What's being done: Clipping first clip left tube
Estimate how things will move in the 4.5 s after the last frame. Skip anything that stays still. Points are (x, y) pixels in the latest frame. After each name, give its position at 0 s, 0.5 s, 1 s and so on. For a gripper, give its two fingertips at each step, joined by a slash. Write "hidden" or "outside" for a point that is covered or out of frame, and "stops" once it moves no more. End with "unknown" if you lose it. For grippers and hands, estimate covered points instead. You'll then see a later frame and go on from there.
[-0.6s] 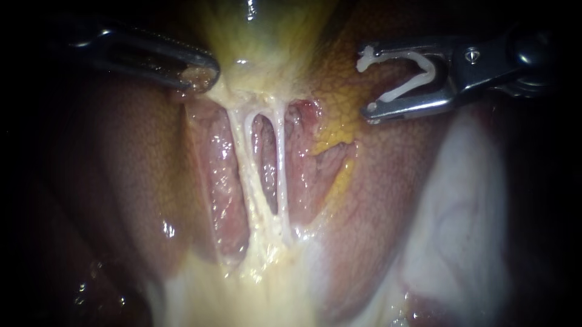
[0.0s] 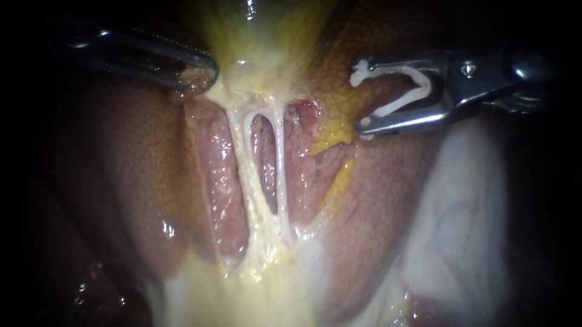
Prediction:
white surgical clip: (390, 90) (354, 131) (318, 172) (306, 189) (298, 200) (289, 203) (279, 206) (269, 221) (259, 240) (253, 244)
right gripper: (355, 65)/(359, 132) (321, 107)/(325, 171) (287, 149)/(291, 210) (276, 169)/(281, 228) (270, 182)/(276, 239) (259, 188)/(268, 242) (248, 193)/(261, 244) (234, 210)/(253, 260) (219, 229)/(244, 280) (210, 244)/(226, 275)

